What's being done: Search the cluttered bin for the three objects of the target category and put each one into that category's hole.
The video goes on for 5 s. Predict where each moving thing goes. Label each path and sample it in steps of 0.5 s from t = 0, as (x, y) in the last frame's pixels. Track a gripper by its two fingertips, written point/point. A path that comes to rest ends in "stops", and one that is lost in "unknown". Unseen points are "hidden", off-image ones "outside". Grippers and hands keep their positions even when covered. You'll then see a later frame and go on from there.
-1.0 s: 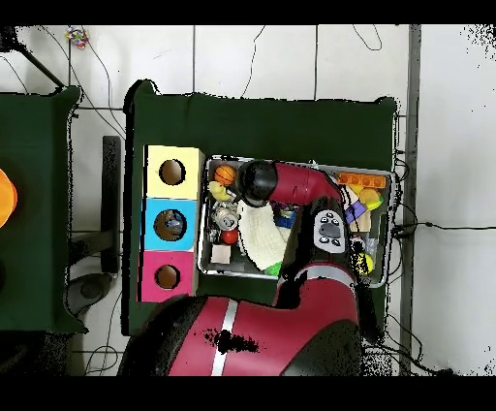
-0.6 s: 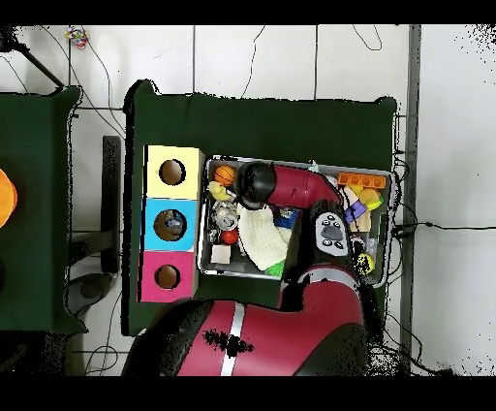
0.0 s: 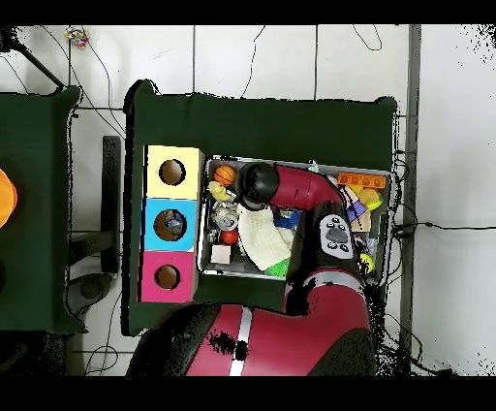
gripper: (264, 188)/(264, 188) (263, 182)/(263, 182) (269, 168)/(269, 168) (282, 166)/(282, 166) (284, 178)/(284, 178) (275, 196)/(275, 196) (266, 202)/(266, 202) (264, 204)/(264, 204) (263, 206)/(263, 206) (257, 223)/(257, 223) (247, 241)/(247, 241)

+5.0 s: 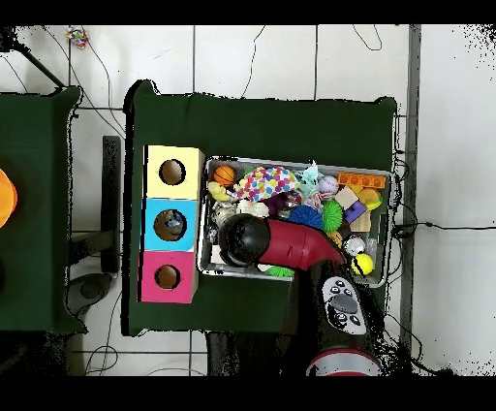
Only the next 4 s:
gripper: (249, 238)/(249, 238) (239, 254)/(239, 254) (241, 254)/(241, 254) (245, 255)/(245, 255) (245, 255)/(245, 255) (246, 255)/(246, 255) (246, 254)/(246, 254) (248, 253)/(248, 253) (261, 248)/(261, 248)

